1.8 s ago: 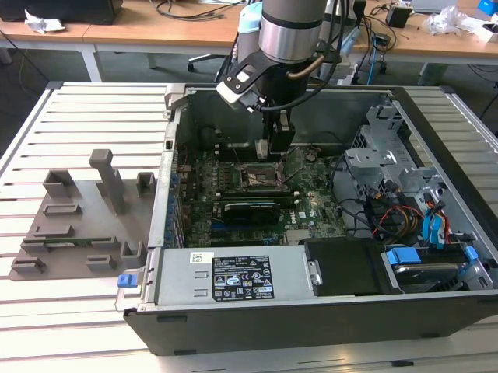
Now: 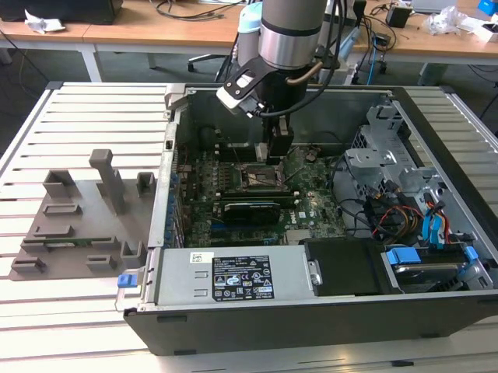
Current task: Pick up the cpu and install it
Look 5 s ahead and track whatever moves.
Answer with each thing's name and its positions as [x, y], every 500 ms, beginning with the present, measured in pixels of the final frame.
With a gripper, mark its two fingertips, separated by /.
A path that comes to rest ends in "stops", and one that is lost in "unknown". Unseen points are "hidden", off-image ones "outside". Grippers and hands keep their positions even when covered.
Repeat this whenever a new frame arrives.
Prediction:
square silver CPU: [265, 152] [264, 152] [264, 153] [264, 153] [263, 154] [263, 154] [262, 156] [261, 159] [261, 163] [260, 166] [260, 167]
gripper: [271, 164]/[268, 146] [271, 165]/[268, 148] [271, 166]/[267, 148] [271, 166]/[267, 149] [270, 167]/[267, 150] [270, 168]/[267, 150] [268, 168]/[265, 151] [267, 172]/[264, 155] [266, 175]/[263, 158] stops

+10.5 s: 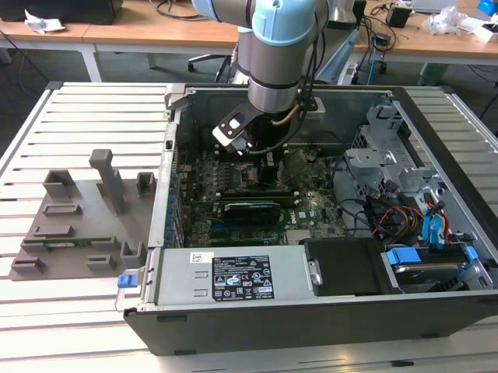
gripper: [262, 187]/[259, 168] [262, 186]/[259, 166] [262, 182]/[259, 164] [261, 179]/[260, 169] [260, 174]/[260, 174] [261, 176]/[261, 176] [261, 179]/[261, 178] [260, 180]/[260, 180] [260, 179]/[260, 179] [264, 179]/[264, 178] [266, 170]/[266, 170]

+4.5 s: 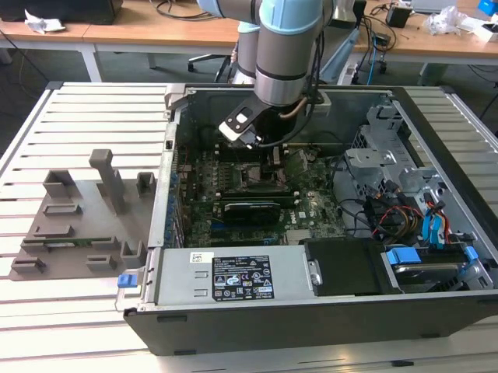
gripper: [264, 179]/[264, 178] [266, 170]/[266, 170] [266, 166]/[266, 166] [267, 164]/[267, 163] [267, 161]/[267, 161] [268, 158]/[268, 157] [268, 154]/[268, 154] [269, 150]/[269, 150] [270, 140]/[270, 139] [271, 133]/[271, 133] [271, 133]/[271, 133]

